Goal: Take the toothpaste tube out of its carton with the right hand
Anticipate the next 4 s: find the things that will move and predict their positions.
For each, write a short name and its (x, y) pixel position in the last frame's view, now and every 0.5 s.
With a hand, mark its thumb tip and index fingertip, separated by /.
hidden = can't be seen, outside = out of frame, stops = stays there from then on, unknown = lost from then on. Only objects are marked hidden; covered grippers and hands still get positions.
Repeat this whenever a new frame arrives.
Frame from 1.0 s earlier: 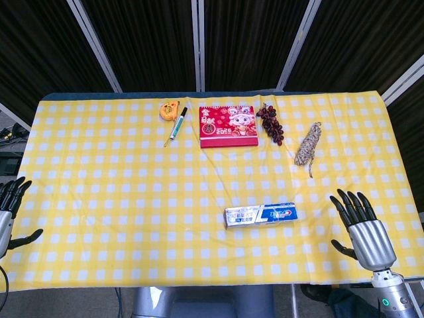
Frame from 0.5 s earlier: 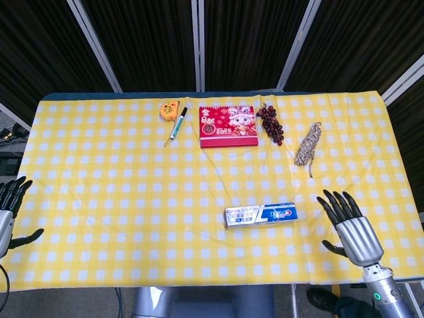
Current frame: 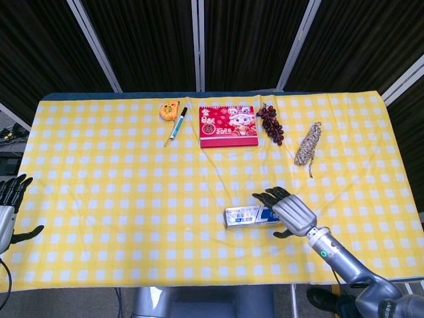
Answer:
blue and white toothpaste carton: (261, 215) (261, 215) (258, 215) (263, 195) (277, 171) (302, 141) (312, 136) (291, 169) (271, 197)
blue toothpaste tube: hidden hidden hidden hidden hidden (271, 152) (259, 154) (274, 163) (282, 165)
right robot hand: (274, 234)/(252, 195) (261, 231)/(242, 199) (255, 222)/(244, 203) (261, 204)/(247, 187) (275, 183)/(255, 173) (299, 159)/(271, 154) (307, 154)/(278, 150) (287, 182)/(265, 173) (267, 208)/(247, 188)

